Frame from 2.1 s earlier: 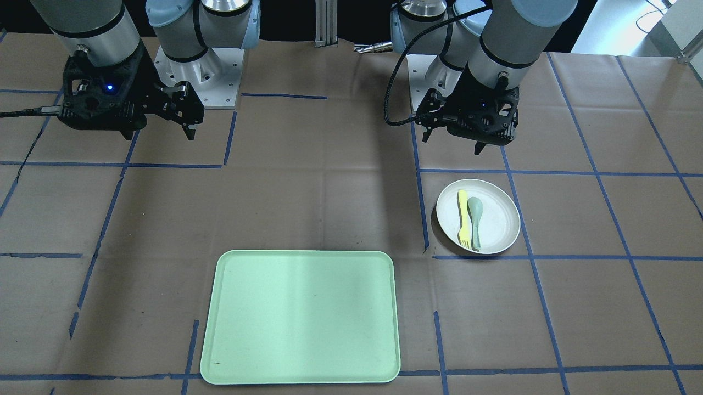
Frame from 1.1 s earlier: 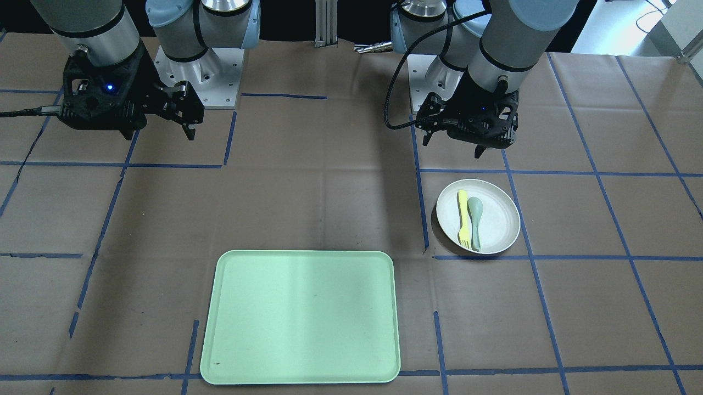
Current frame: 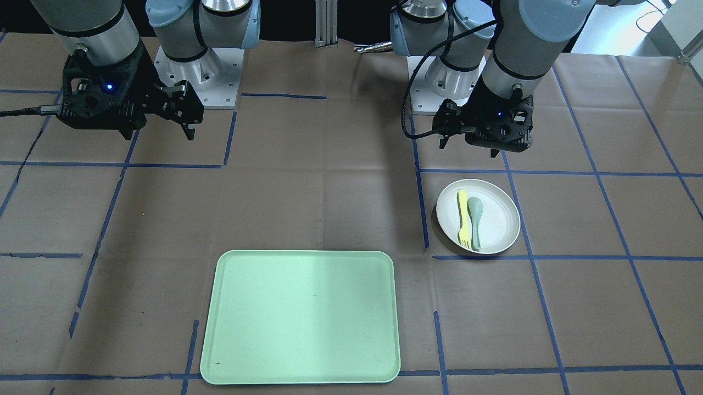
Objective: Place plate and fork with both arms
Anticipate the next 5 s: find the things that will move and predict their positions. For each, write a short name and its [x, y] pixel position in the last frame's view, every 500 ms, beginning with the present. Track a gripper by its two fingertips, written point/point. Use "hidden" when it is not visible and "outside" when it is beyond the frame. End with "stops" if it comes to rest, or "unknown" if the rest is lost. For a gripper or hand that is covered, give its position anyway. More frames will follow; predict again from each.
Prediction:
white round plate: [478, 216] [478, 216] [478, 216] [478, 216] [478, 216] [478, 216] [478, 216] [475, 219] [470, 222] [458, 228] [410, 247]
yellow plastic fork: [464, 218] [464, 218] [464, 218] [464, 218] [464, 218] [464, 218] [464, 218] [461, 221] [456, 226] [444, 233] [396, 253]
pale green spoon: [476, 221] [476, 221] [476, 221] [476, 221] [476, 221] [476, 221] [476, 221] [473, 223] [468, 227] [456, 234] [408, 254]
robot's left gripper: [489, 154]/[443, 146] [500, 155]/[456, 147] [525, 169]/[485, 158] [538, 185]/[502, 178] [533, 199]/[499, 193] [526, 214]/[495, 207] [523, 217]/[497, 213] [516, 216]/[511, 215] [515, 216]/[513, 216] [497, 220]/[495, 220] [451, 239]/[449, 239]

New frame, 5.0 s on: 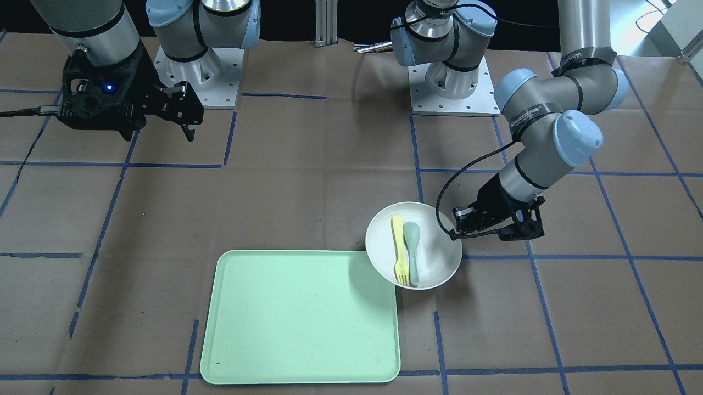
white round plate: [414, 245] [366, 274] [338, 292] [322, 304] [308, 314] stops
yellow plastic fork: [400, 250] [353, 279] [325, 297] [309, 308] [295, 317] stops
pale green spoon: [412, 251] [366, 280] [338, 298] [322, 309] [309, 318] stops
robot's left gripper: [455, 236]/[454, 236] [400, 272]/[398, 273] [359, 303]/[357, 303] [356, 306]/[351, 306] [388, 273]/[358, 273] [454, 192]/[407, 191] [465, 153]/[417, 150] [467, 156]/[419, 152] [467, 157]/[419, 152] [481, 153]/[434, 150] [489, 149]/[443, 147]
robot's right gripper: [192, 138]/[135, 138] [192, 138]/[135, 138] [192, 138]/[135, 138] [192, 138]/[135, 138] [192, 138]/[135, 138] [193, 138]/[136, 138] [195, 146]/[138, 144] [214, 193]/[156, 191] [261, 251]/[207, 248] [298, 294]/[249, 291] [301, 306]/[266, 303]

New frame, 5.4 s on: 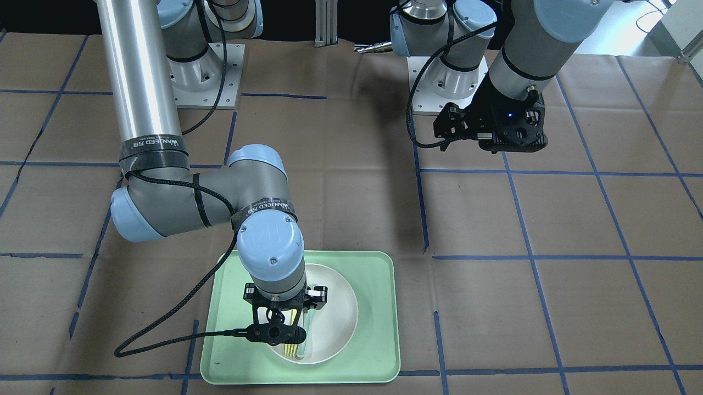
yellow plastic fork: [295, 317] [295, 317] [295, 317] [295, 317] [294, 317] [292, 313] [291, 306] [269, 303] [237, 302] [228, 307] [228, 314]
robot's left gripper: [490, 151]/[443, 149] [482, 151]/[436, 147] [485, 147]/[438, 143] [502, 147]/[454, 146] stops
robot's right gripper: [306, 309]/[278, 307] [305, 310]/[280, 308] [304, 310]/[280, 309] [305, 311]/[281, 309] [304, 312]/[284, 310] [299, 311]/[291, 311] [300, 305]/[293, 304] [277, 293]/[269, 293] [239, 296]/[231, 296] [240, 311]/[233, 311] [242, 315]/[226, 315]

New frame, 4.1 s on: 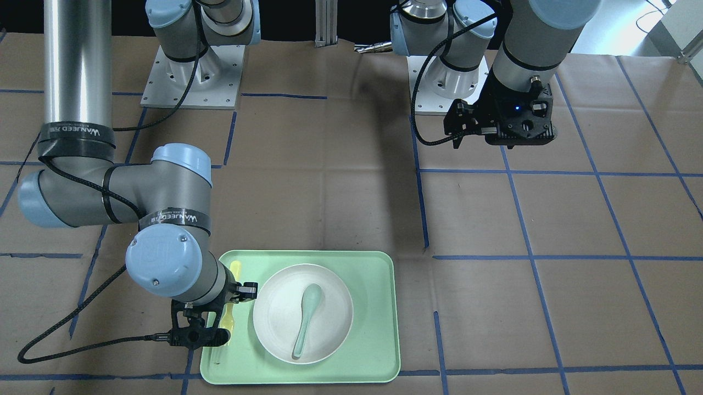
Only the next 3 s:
yellow plastic fork: [228, 302] [228, 309] [228, 316] stops
robot's right gripper: [237, 299]/[229, 299] [240, 313]/[232, 313] [243, 314]/[221, 314] [239, 276]/[191, 277] [202, 196]/[148, 199] [204, 141]/[151, 144] [203, 135]/[150, 135]

